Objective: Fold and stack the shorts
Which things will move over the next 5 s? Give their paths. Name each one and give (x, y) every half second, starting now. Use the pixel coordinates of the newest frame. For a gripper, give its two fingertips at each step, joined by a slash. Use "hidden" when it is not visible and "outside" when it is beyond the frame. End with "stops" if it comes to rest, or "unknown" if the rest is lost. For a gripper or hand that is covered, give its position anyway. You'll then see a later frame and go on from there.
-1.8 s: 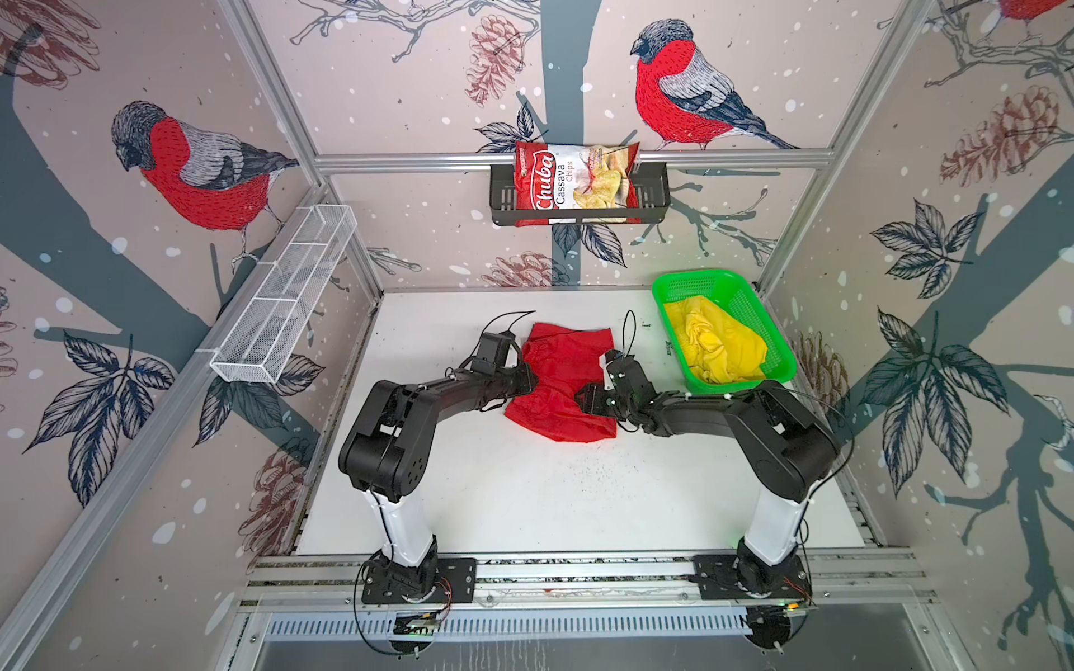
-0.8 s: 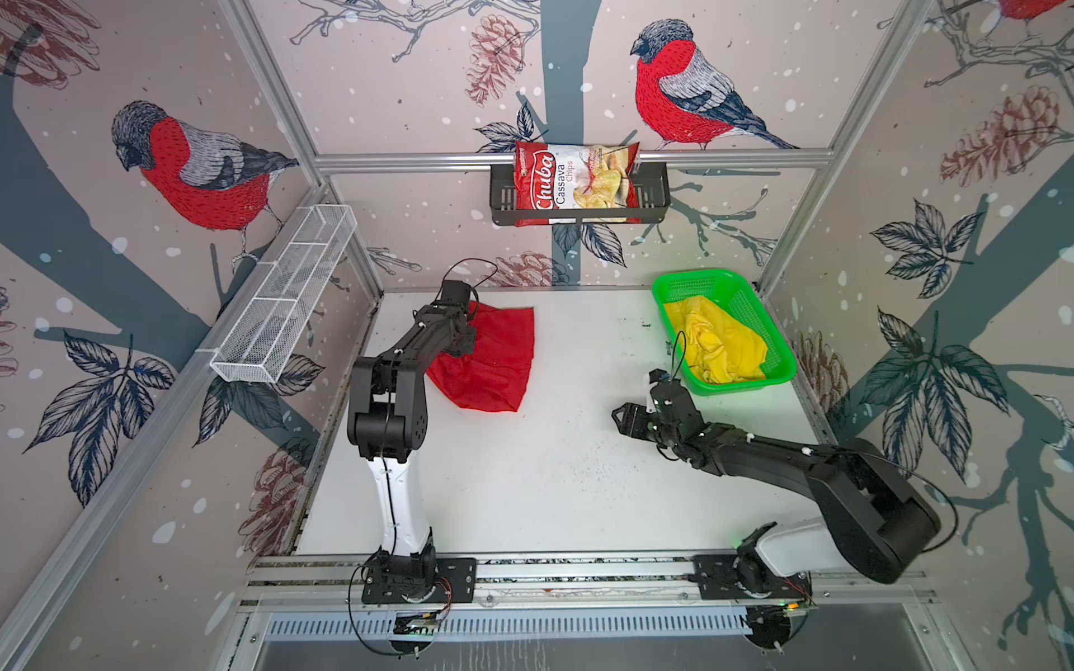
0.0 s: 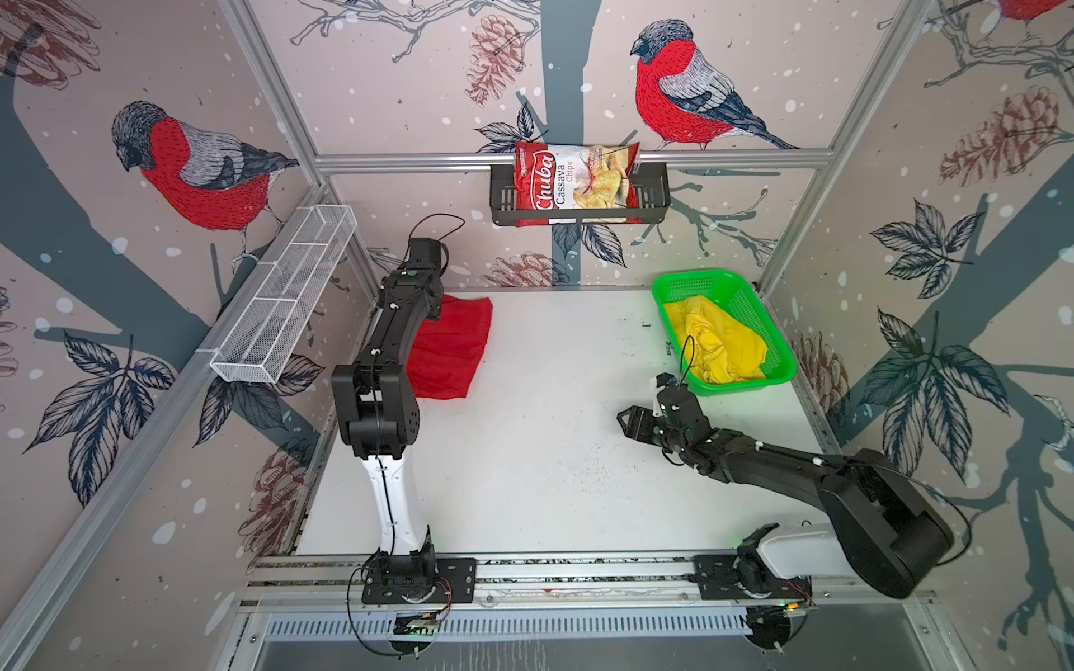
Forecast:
yellow shorts: (715, 341) (715, 341) (715, 341) (715, 341) (715, 341) (715, 341) (715, 341) (715, 337) (730, 259) (650, 272) (620, 385)
robot's left gripper: (387, 298)/(423, 304) (430, 356)/(466, 359) (421, 361)/(455, 356) (418, 355)/(452, 347) (439, 328)/(479, 324) (494, 386)/(529, 383) (501, 403)/(536, 399) (500, 404)/(535, 401) (500, 384)/(535, 383) (487, 373)/(524, 372) (470, 384)/(509, 382)
robot's right gripper: (618, 416)/(639, 422) (612, 416)/(633, 421) (614, 418)/(635, 424) (615, 415)/(636, 421) (617, 397)/(639, 402) (677, 357)/(703, 365) (705, 340)/(734, 349) (705, 338)/(706, 339) (744, 248)/(746, 249) (681, 249)/(683, 248) (632, 353)/(657, 353)

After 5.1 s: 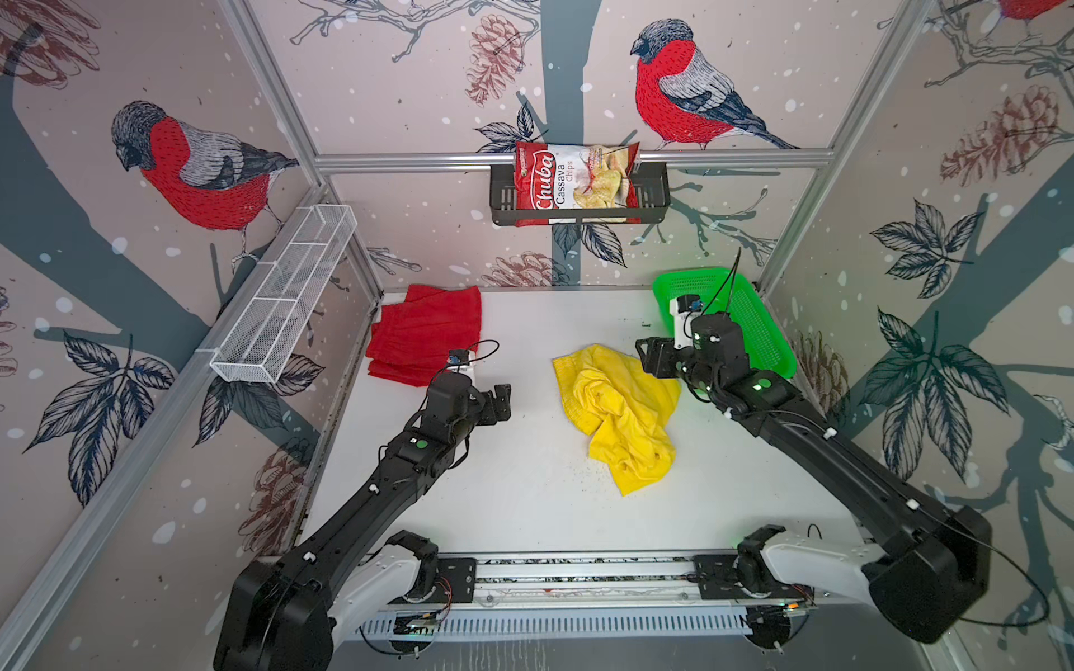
yellow shorts: (618, 411) (619, 411) (626, 404) (630, 401) (632, 401) (632, 401) (621, 399) (603, 390) (589, 385) (585, 384) (580, 384)
robot's left gripper: (470, 390)/(508, 387) (465, 413)/(501, 404) (458, 417)/(492, 404) (459, 418)/(493, 406) (461, 418)/(495, 406) (462, 416)/(496, 404) (487, 386)/(513, 390) (536, 396)/(557, 423) (553, 402)/(576, 434) (551, 399)/(578, 428) (554, 395)/(580, 415)
robot's right gripper: (636, 344)/(663, 344) (555, 402)/(580, 390) (555, 417)/(580, 406) (555, 401)/(582, 390) (582, 407)/(608, 398) (593, 399)/(599, 398) (594, 377)/(596, 375) (615, 369)/(616, 366) (597, 366)/(599, 364) (590, 365)/(591, 363) (584, 365)/(586, 363)

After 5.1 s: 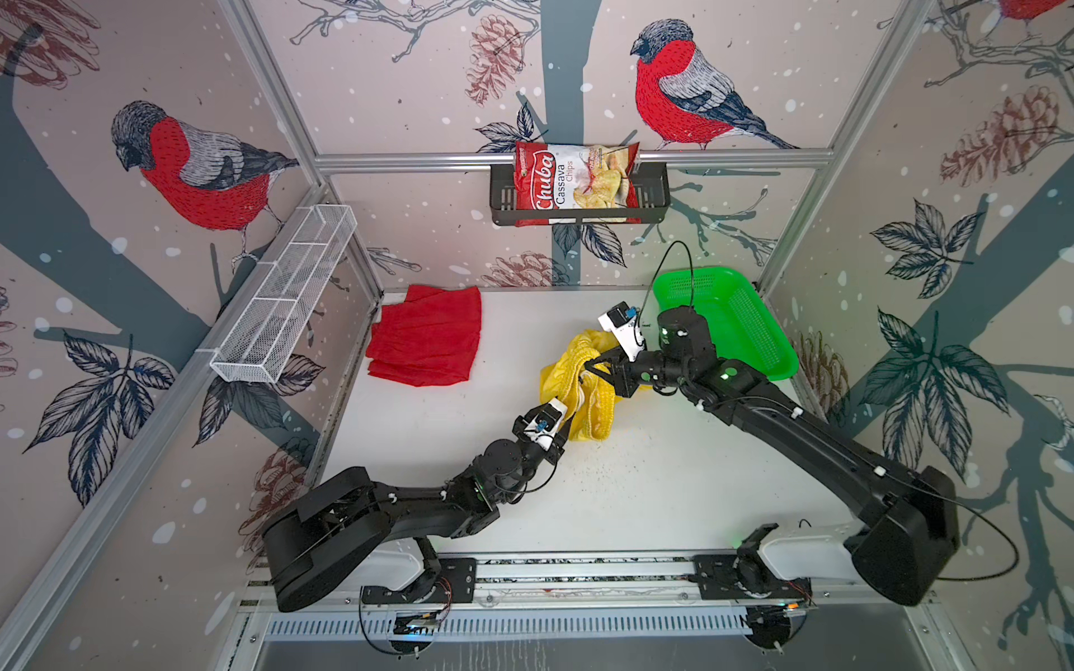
yellow shorts: (579, 384) (582, 397) (585, 409) (584, 414) (584, 411) (584, 411) (584, 408) (589, 399) (590, 375) (546, 376) (540, 386)
robot's left gripper: (558, 398)/(574, 410) (544, 400)/(547, 402) (550, 412)/(553, 415) (552, 410)/(555, 412) (555, 434)/(558, 436) (565, 454)/(578, 469) (562, 452)/(575, 468) (566, 421)/(568, 423) (516, 328)/(518, 330) (452, 299)/(455, 302) (423, 308)/(426, 310)
robot's right gripper: (585, 365)/(587, 363) (601, 394)/(603, 392) (593, 435)/(611, 419) (610, 460)/(640, 452) (601, 482)/(626, 475) (614, 469)/(623, 467) (622, 464)/(628, 463) (622, 443)/(625, 442) (671, 354)/(674, 351) (688, 318)/(690, 315) (664, 343)/(665, 339)

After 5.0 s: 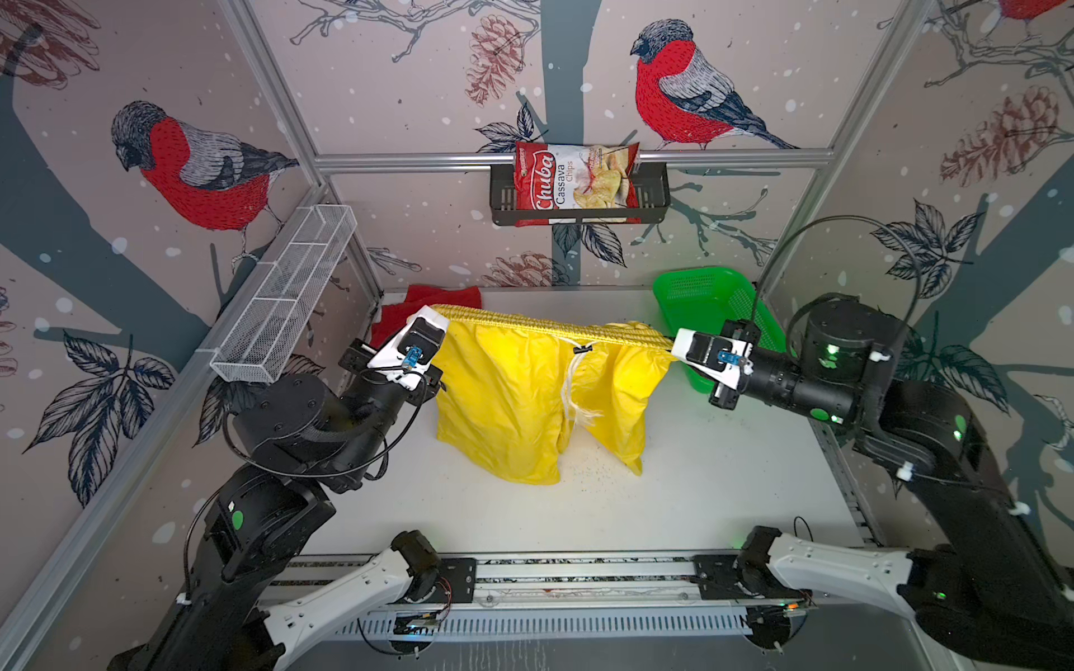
yellow shorts: (540, 386) (502, 367) (532, 364) (495, 361) (518, 380) (541, 400) (557, 416) (559, 419) (559, 422) (562, 428) (564, 431)
robot's left gripper: (423, 308)/(426, 310) (405, 273)/(409, 275) (438, 263)/(441, 265) (382, 251)/(387, 253) (470, 203)/(472, 206) (599, 285)/(600, 287) (571, 270)/(594, 294) (485, 344)/(515, 349) (439, 338)/(468, 330) (418, 355)/(446, 345) (407, 335)/(436, 324)
robot's right gripper: (664, 343)/(665, 339) (611, 338)/(611, 335) (631, 345)/(631, 341) (566, 383)/(566, 379) (596, 356)/(597, 354) (629, 406)/(631, 405) (659, 409)/(679, 415) (604, 419)/(624, 419) (625, 455)/(646, 457) (634, 423)/(657, 427) (609, 397)/(632, 398)

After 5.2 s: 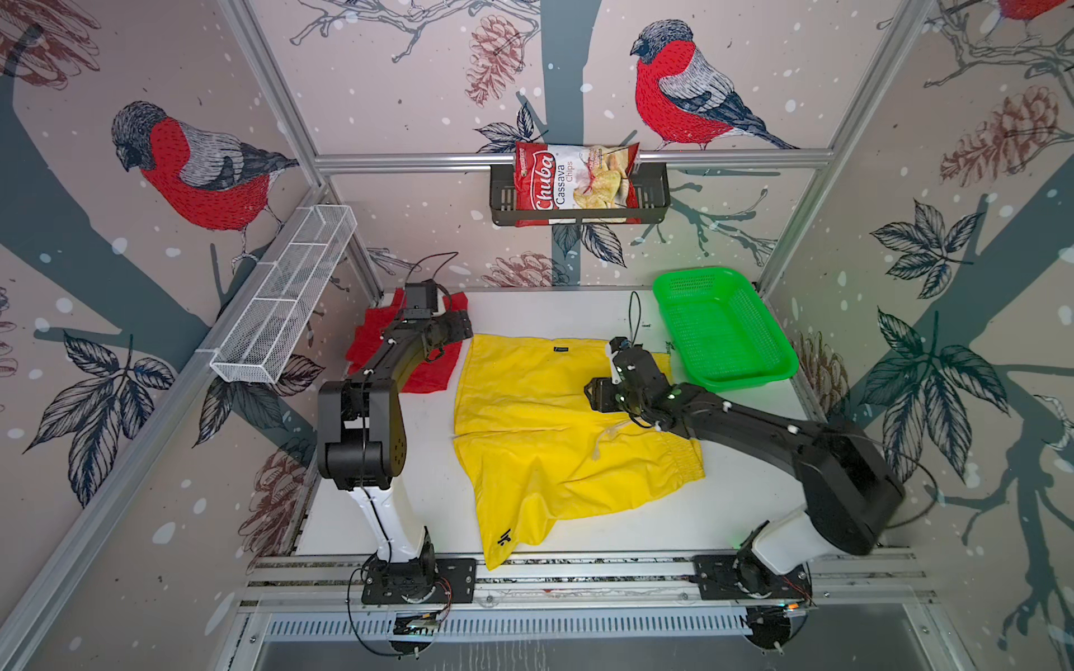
yellow shorts: (564, 431) (564, 431) (564, 411) (564, 411) (563, 405) (562, 398) (564, 396) (565, 393) (564, 388) (562, 383) (561, 375)
robot's left gripper: (441, 332)/(469, 323) (496, 355)/(517, 351) (497, 313)/(518, 310) (490, 316)/(515, 314) (477, 416)/(500, 408) (488, 392)/(508, 384) (478, 357)/(504, 348) (462, 432)/(487, 418) (461, 460)/(482, 442) (466, 464)/(485, 444) (453, 461)/(475, 439)
robot's right gripper: (586, 389)/(608, 388) (586, 372)/(606, 373) (586, 334)/(605, 336) (584, 330)/(605, 328) (598, 420)/(618, 421) (607, 440)/(626, 444) (562, 435)/(584, 422) (539, 488)/(546, 465) (545, 447)/(547, 445) (541, 444)/(543, 443) (526, 420)/(528, 420)

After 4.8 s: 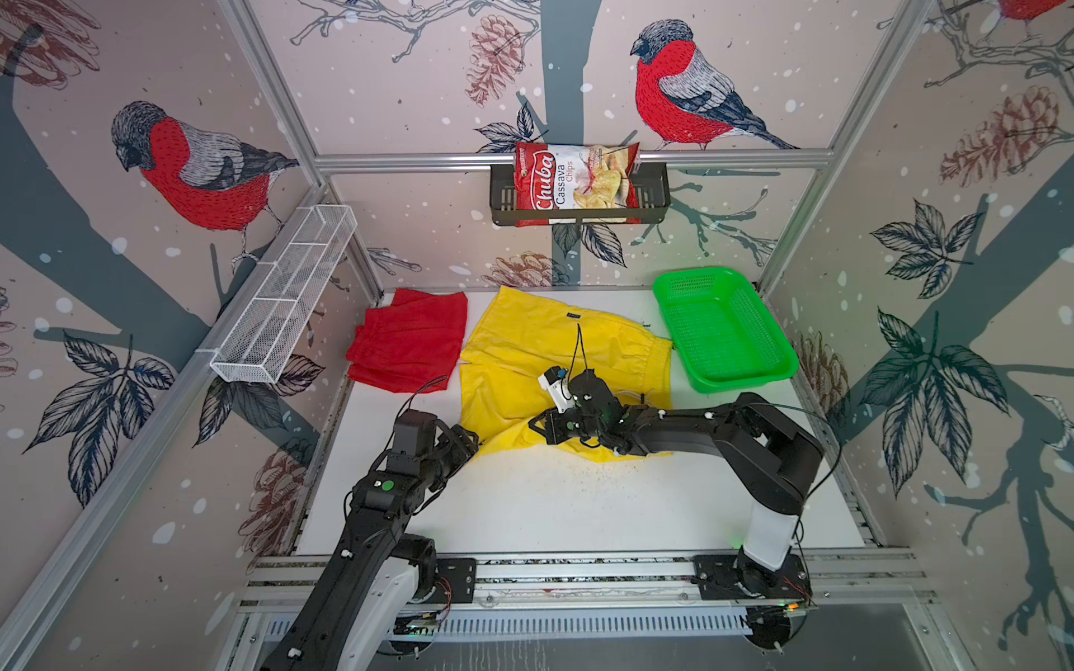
robot's left gripper: (455, 458)/(476, 436) (461, 465)/(483, 442) (470, 470)/(489, 446) (473, 455)/(489, 432) (464, 454)/(477, 434) (468, 440)/(469, 439) stops
robot's right gripper: (528, 425)/(530, 424) (524, 421)/(526, 420) (523, 422)/(525, 421) (521, 425)/(522, 424) (528, 445)/(530, 444) (537, 445)/(553, 437) (647, 427)/(667, 438) (666, 440)/(680, 451) (650, 443)/(663, 451) (653, 429)/(670, 437) (641, 442)/(653, 447)

